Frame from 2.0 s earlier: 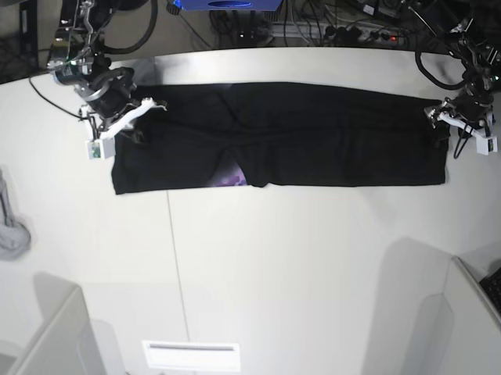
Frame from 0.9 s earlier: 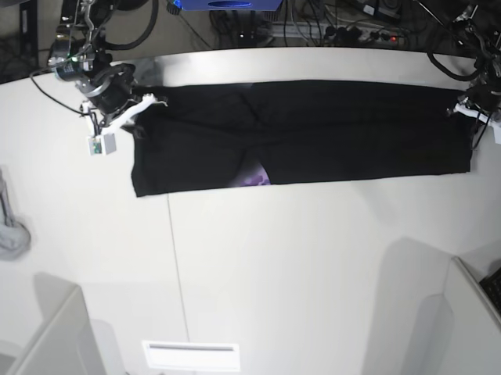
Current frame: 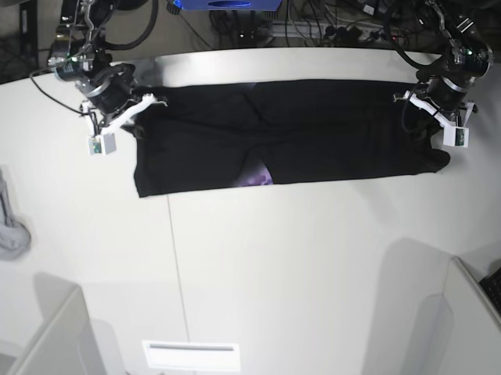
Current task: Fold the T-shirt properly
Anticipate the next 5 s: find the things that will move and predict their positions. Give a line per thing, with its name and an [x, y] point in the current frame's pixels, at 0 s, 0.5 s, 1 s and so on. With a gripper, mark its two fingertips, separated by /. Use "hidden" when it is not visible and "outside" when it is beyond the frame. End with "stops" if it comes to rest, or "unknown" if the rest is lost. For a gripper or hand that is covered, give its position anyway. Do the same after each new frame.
black T-shirt with orange and purple print: [286, 135] [273, 135] [265, 135] [262, 135] [260, 135] [259, 135] stops
robot's left gripper: [416, 140]/[412, 140] [367, 144]/[364, 143] [343, 142]/[340, 141] [319, 139]/[316, 138] [311, 139]/[308, 138] [311, 141]/[308, 140] [296, 137]/[270, 126] [308, 150]/[277, 136] [432, 140]/[432, 140] [433, 113]/[432, 113] [421, 117]/[421, 117]
robot's right gripper: [146, 142]/[146, 142] [146, 142]/[146, 142] [146, 143]/[146, 143] [146, 143]/[146, 143] [146, 143]/[146, 143] [146, 143]/[146, 143] [146, 143]/[146, 143] [146, 143]/[146, 143] [163, 159]/[147, 155] [135, 167]/[120, 155] [167, 152]/[151, 144]

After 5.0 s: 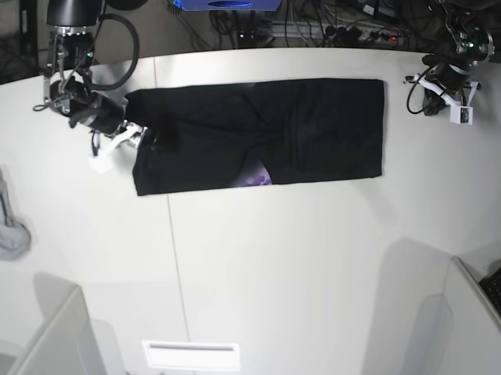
black T-shirt with orange and purple print: [256, 135] [253, 136] [244, 140] [251, 138] [272, 137] [277, 139] stops
robot's left gripper: [421, 117]/[421, 117] [387, 125]/[387, 125] [353, 132]/[352, 132] [343, 130]/[343, 130] [342, 129]/[342, 129] [328, 138]/[328, 138] [327, 140]/[327, 140] [329, 140]/[329, 140] [356, 131]/[356, 131] [425, 102]/[425, 102] [443, 94]/[443, 94]
robot's right gripper: [167, 152]/[151, 144] [161, 146]/[159, 145] [155, 161]/[152, 161] [193, 164]/[191, 165] [239, 157]/[236, 158] [268, 155]/[265, 156] [280, 162]/[277, 163] [295, 156]/[292, 157] [298, 147]/[296, 148] [300, 143]/[282, 148] [322, 143]/[303, 148]

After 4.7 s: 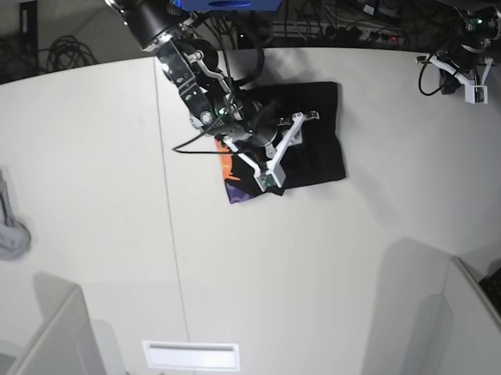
black T-shirt with orange and purple print: [280, 139] [280, 137] [280, 136] [280, 136] [280, 136] [280, 136] [280, 136] [282, 136] [284, 137] [277, 132] [265, 125]
robot's left gripper: [442, 95]/[442, 95] [443, 94]/[443, 94] [443, 94]/[443, 94] [441, 88]/[440, 88] [441, 89]/[441, 89] [420, 103]/[420, 103] [414, 132]/[375, 127] [357, 134]/[321, 128] [330, 135]/[313, 132] [319, 133]/[314, 131] [306, 140]/[302, 136]
robot's right gripper: [304, 150]/[286, 154] [324, 148]/[306, 154] [338, 159]/[320, 166] [375, 164]/[358, 175] [366, 170]/[355, 178] [287, 128]/[286, 128] [230, 143]/[229, 143] [222, 139]/[222, 139] [222, 139]/[222, 139] [184, 144]/[184, 144] [152, 136]/[152, 136]

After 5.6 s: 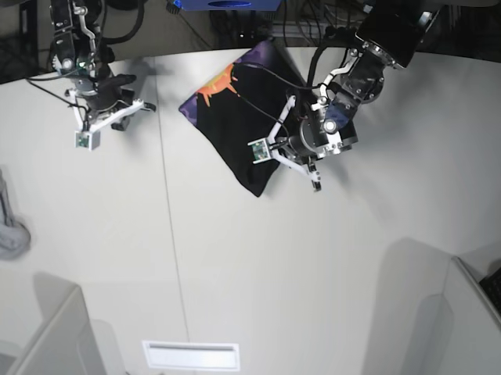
black T-shirt with orange and purple print: [251, 116] [236, 115] [233, 123] [231, 125] [227, 127] stops
robot's left gripper: [280, 149]/[278, 144] [248, 152]/[248, 146] [238, 166]/[238, 160] [233, 168]/[234, 163] [226, 175]/[229, 160] [227, 242]/[227, 192] [312, 206]/[311, 206] [361, 135]/[361, 134] [364, 48]/[364, 48] outside outside
robot's right gripper: [120, 133]/[120, 132] [102, 122]/[101, 122] [103, 110]/[103, 110] [106, 110]/[106, 109] [107, 112]/[107, 112] [107, 111]/[107, 111] [99, 109]/[99, 109] [103, 87]/[103, 87] [116, 26]/[116, 26] outside outside

